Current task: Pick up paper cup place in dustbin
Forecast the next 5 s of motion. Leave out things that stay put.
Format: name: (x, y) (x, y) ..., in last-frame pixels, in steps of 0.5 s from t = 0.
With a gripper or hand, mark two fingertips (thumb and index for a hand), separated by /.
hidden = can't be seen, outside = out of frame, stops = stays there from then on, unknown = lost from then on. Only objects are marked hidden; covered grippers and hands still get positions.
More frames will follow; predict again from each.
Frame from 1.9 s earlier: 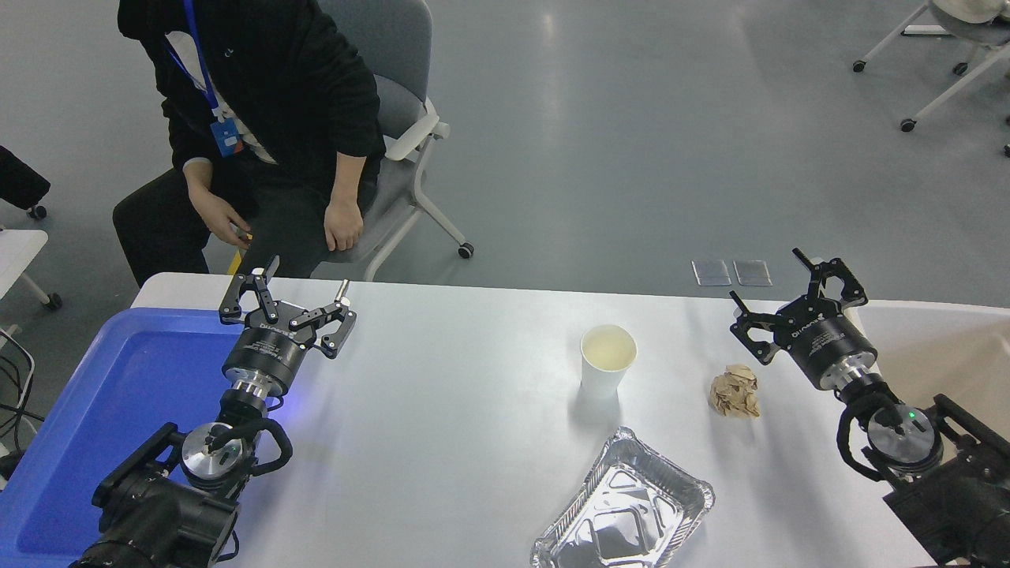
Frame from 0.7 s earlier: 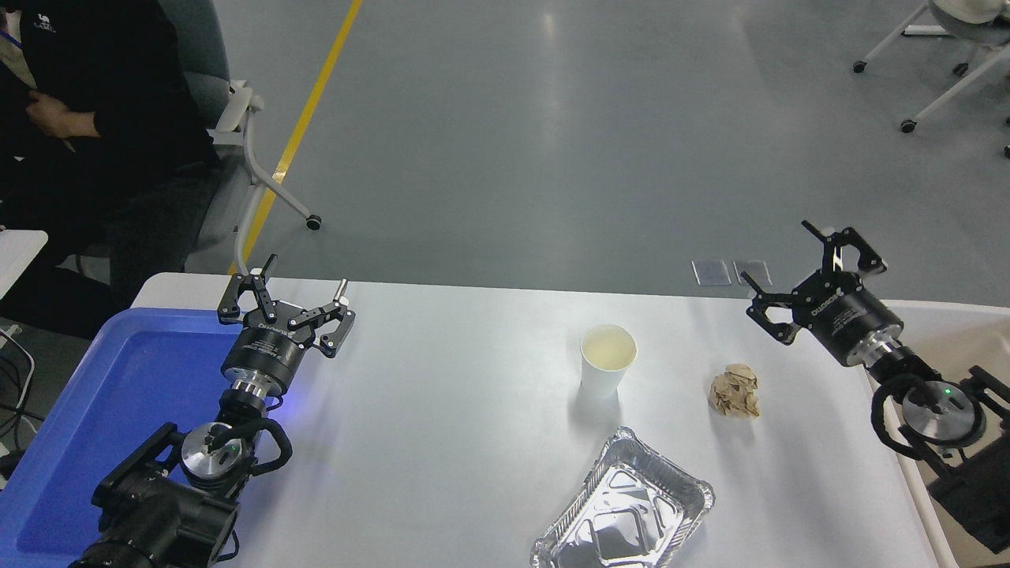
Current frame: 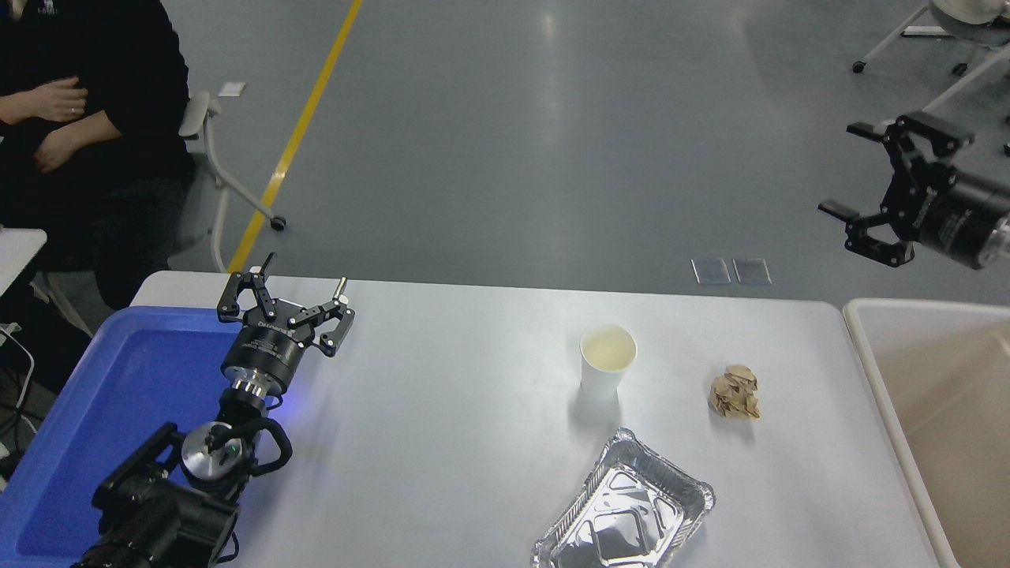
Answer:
left hand: (77, 79)/(87, 93) (70, 194)/(70, 208) (69, 193)/(69, 208) (68, 196)/(68, 210) (69, 195)/(69, 211) (68, 194)/(67, 209) (69, 192)/(68, 208) (32, 172)/(39, 186) outside outside outside
right hand: (36, 155)/(41, 170) (71, 198)/(74, 211) (71, 197)/(74, 210) (70, 200)/(73, 215) (71, 200)/(72, 214) (69, 198)/(72, 213) (69, 196)/(72, 210) (66, 194)/(69, 207) (56, 189)/(58, 203) (48, 185)/(49, 199) (49, 186)/(50, 199)
robot's right gripper: (850, 131)/(822, 205) (842, 123)/(855, 194) (810, 186)/(866, 228) (723, 209)/(801, 217) (643, 251)/(720, 240) (599, 269)/(669, 258) (595, 312)/(658, 304) (605, 331)/(666, 326) (619, 341)/(678, 337) (632, 348)/(665, 347) (645, 352)/(645, 352)

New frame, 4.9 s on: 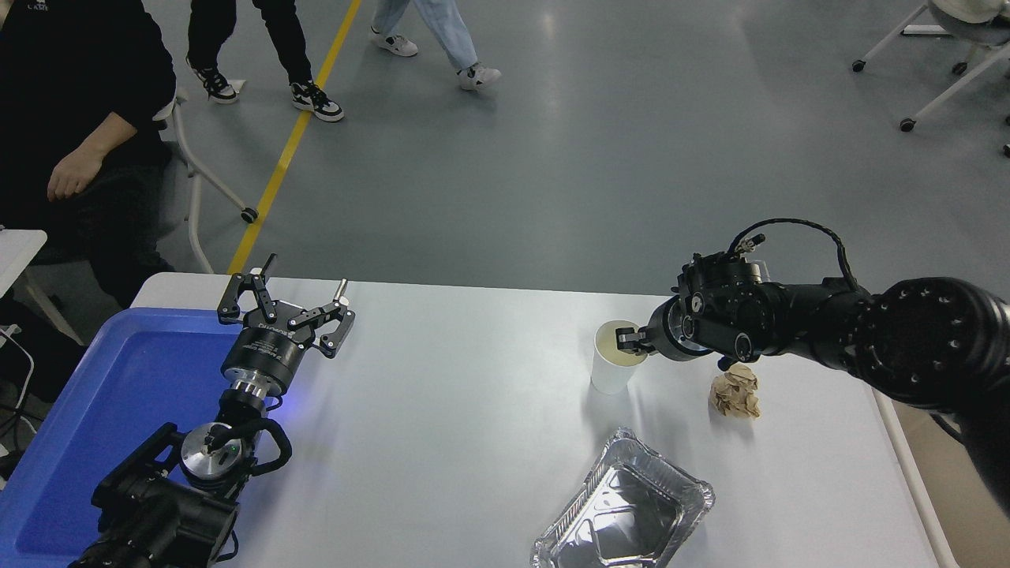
white paper cup: (617, 357) (609, 336) (627, 287) (667, 211) (778, 102) (959, 59) hidden (1008, 202) (1002, 417) hidden hidden
robot's right gripper: (647, 350)/(647, 350) (631, 341)/(631, 341) (653, 278)/(653, 278) (701, 196)/(701, 196) (810, 98)/(810, 98) outside outside outside outside outside outside

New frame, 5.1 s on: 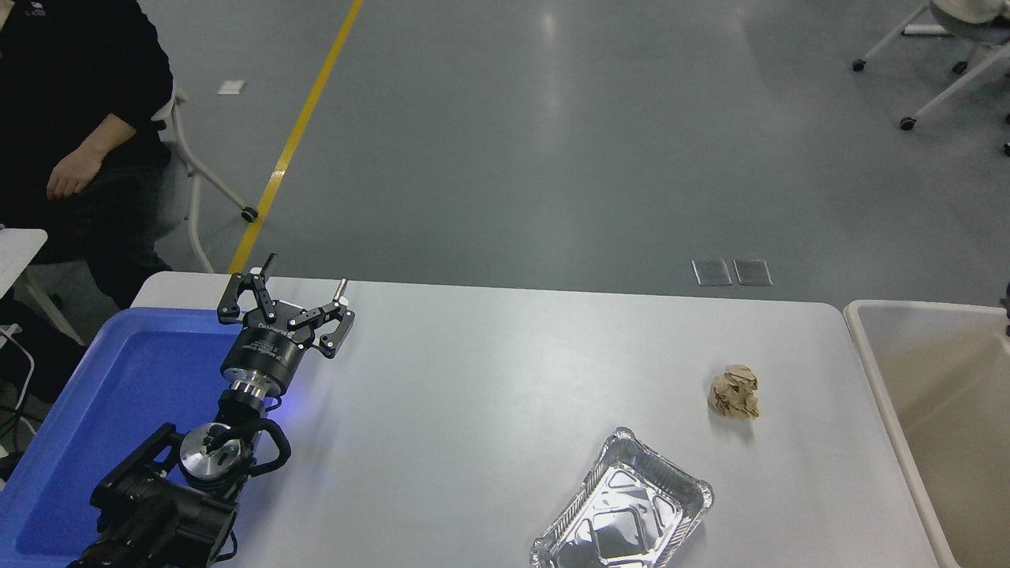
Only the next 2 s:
robot's right gripper: (1003, 218)/(995, 284) (865, 49)/(899, 109) (737, 113)/(812, 124) (698, 245)/(781, 233) (691, 318)/(777, 307)

